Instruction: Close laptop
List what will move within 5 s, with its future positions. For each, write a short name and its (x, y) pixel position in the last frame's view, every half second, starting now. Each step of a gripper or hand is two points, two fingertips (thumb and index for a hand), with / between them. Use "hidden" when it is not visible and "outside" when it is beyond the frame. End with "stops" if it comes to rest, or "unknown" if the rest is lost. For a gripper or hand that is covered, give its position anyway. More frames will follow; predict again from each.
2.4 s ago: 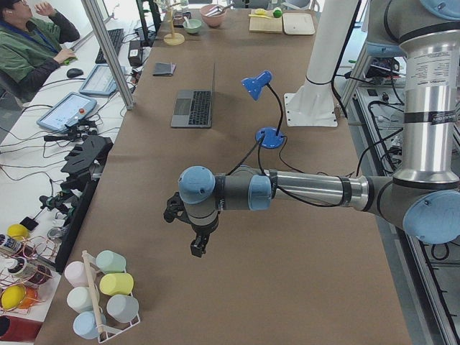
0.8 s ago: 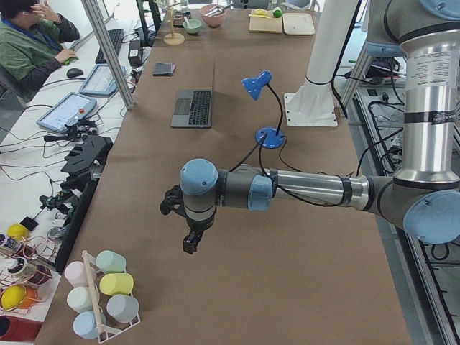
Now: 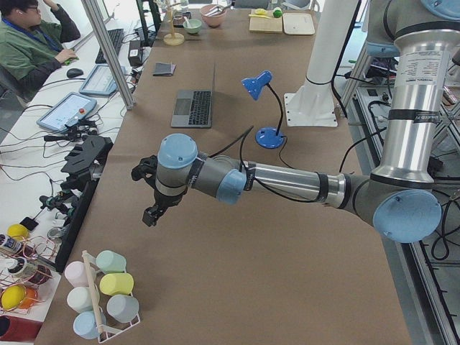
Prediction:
hand on the left: (45, 3)/(42, 0) (43, 2)/(40, 0) (39, 10)/(36, 5) (37, 14)/(33, 8) stops
robot's left gripper: (155, 223)/(175, 205) (139, 209)/(161, 193) (148, 170)/(165, 154) (174, 136)/(185, 120) (201, 113)/(206, 105) (222, 96)/(222, 96) (224, 86)/(224, 86) (220, 83)/(220, 83) (216, 88)/(216, 88) (215, 92)/(215, 92) (214, 93)/(214, 92)
robot's right gripper: (234, 6)/(230, 0) (226, 3)/outside (220, 11)/(217, 6) (219, 22)/(217, 17) (223, 28)/(223, 25) (228, 35)/(228, 35) (232, 43)/(232, 43) (232, 47)/(232, 47) (230, 52)/(230, 52) (226, 57)/(226, 57) (221, 64)/(221, 64)

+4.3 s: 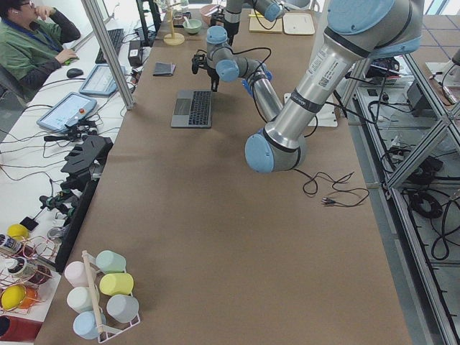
robot's left gripper: (215, 91)/(215, 91) (214, 93)/(214, 93) (214, 92)/(214, 92) (211, 94)/(211, 94) (204, 95)/(204, 95) (193, 97)/(193, 97) (185, 103)/(185, 103) (180, 106)/(180, 105) (175, 110)/(175, 110) (175, 117)/(176, 117) (178, 120)/(178, 120)
robot's right gripper: (228, 55)/(228, 55) (222, 62)/(222, 62) (218, 66)/(218, 66) (209, 68)/(209, 68) (201, 69)/(201, 69) (197, 72)/(197, 72) (193, 77)/(193, 77) (190, 80)/(190, 80) (186, 83)/(186, 83) (185, 88)/(185, 88) (187, 92)/(187, 92)

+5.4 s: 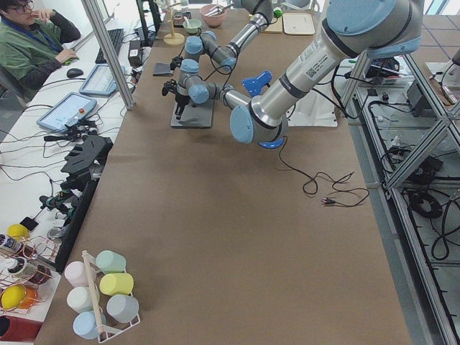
hand on the left: (37, 16)/(32, 12) (37, 15)/(31, 12) (36, 15)/(31, 11) (36, 15)/(31, 10) (36, 15)/(30, 10) (36, 15)/(30, 10) (36, 15)/(30, 10) (36, 14)/(30, 9) (35, 12)/(28, 6) stops
robot's left gripper: (178, 118)/(178, 118) (178, 105)/(178, 105) (182, 102)/(188, 91) (180, 111)/(191, 98) (174, 157)/(188, 141) (190, 223)/(203, 201) (202, 245)/(212, 221) (201, 242)/(212, 218) stops
robot's right gripper: (187, 92)/(187, 92) (184, 80)/(184, 80) (193, 57)/(196, 53) (210, 31)/(212, 23) (226, 12)/(225, 5) (247, 2)/outside outside stops

